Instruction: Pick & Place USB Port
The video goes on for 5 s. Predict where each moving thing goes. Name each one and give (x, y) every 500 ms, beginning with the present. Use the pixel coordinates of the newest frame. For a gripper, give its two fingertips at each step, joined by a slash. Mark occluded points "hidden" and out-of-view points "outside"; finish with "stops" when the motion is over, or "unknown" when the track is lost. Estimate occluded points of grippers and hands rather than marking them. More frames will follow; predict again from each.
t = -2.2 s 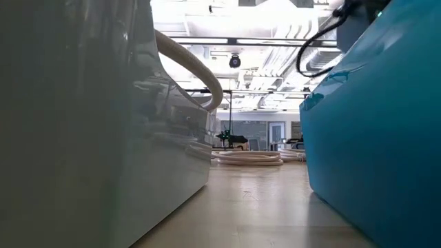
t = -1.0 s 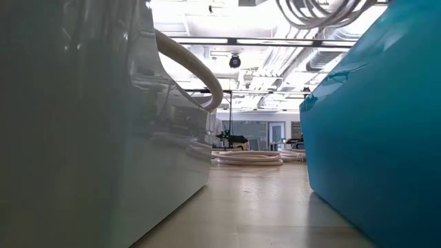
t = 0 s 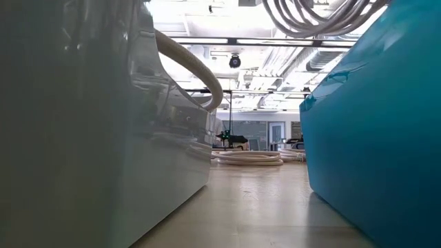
coiled white cable: (324, 6) (325, 7) (326, 8) (327, 8) (327, 8) (323, 11) (260, 4) hidden hidden hidden hidden
white braided cable: (152, 81) (152, 81) (152, 81) (152, 81) (152, 81) (152, 81) (152, 81) (149, 93) (144, 96) (143, 96) (141, 95)

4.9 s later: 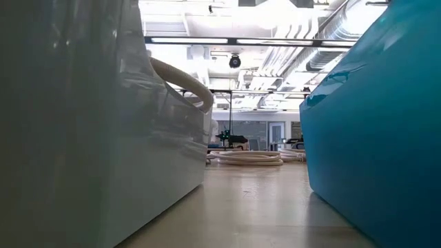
coiled white cable: hidden hidden hidden (117, 41) (120, 42) (127, 45) (127, 45) (127, 45) (127, 45) (127, 45) (124, 50)
white plastic bin: (91, 124) (89, 129) (88, 135) (86, 140) stops
white braided cable: (143, 95) (132, 93) (121, 91) (110, 90) stops
left gripper: outside outside outside (127, 77)/(146, 80) (127, 61)/(164, 74) outside (124, 40)/(152, 58) (157, 52)/(170, 52) (154, 49)/(165, 49) (142, 55)/(155, 58) (122, 74)/(135, 77)

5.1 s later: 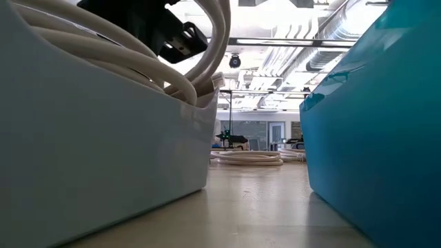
coiled white cable: (123, 52) (130, 59) (140, 61) (151, 61) (162, 61) (162, 61) (162, 61) (162, 61) (162, 61) (165, 62) (165, 62)
white plastic bin: (90, 140) (96, 138) (99, 136) (103, 134) (107, 132) stops
white braided cable: (112, 87) (114, 85) (118, 86) (123, 88) (127, 91) stops
left gripper: (117, 79)/(131, 81) (120, 79)/(134, 81) (131, 72)/(142, 74) (144, 63)/(153, 64) (158, 54)/(163, 55) (152, 50)/(157, 51) outside outside outside outside outside

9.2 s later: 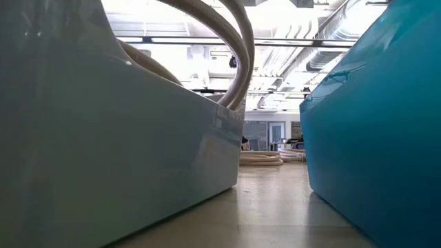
blue plastic bin: (382, 127) (382, 127) (382, 127) (380, 127) (377, 127) (374, 127) stops
right gripper: outside outside outside outside (393, 100)/(403, 96) (384, 87)/(399, 84) (378, 91)/(395, 87) (373, 105)/(390, 101) (370, 105)/(388, 102) (358, 90)/(377, 88) (343, 72)/(362, 72)

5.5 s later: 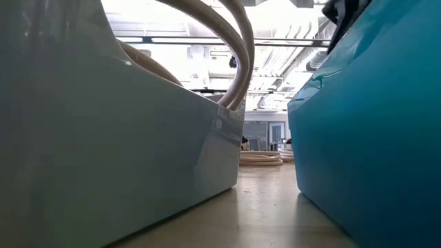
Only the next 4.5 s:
left gripper: outside outside outside (158, 63)/(172, 60) (181, 70)/(194, 67) (191, 77)/(205, 75) (183, 87)/(199, 83) (182, 87)/(198, 85) (187, 79)/(201, 75) (182, 95)/(199, 92)
right gripper: (328, 54)/(348, 55) (324, 72)/(342, 72) (321, 89)/(337, 90) (320, 106)/(336, 106) (314, 116)/(329, 116) (310, 123)/(325, 123) (308, 124)/(323, 124) (307, 126)/(322, 126) (304, 128)/(319, 128) (306, 134)/(321, 134)

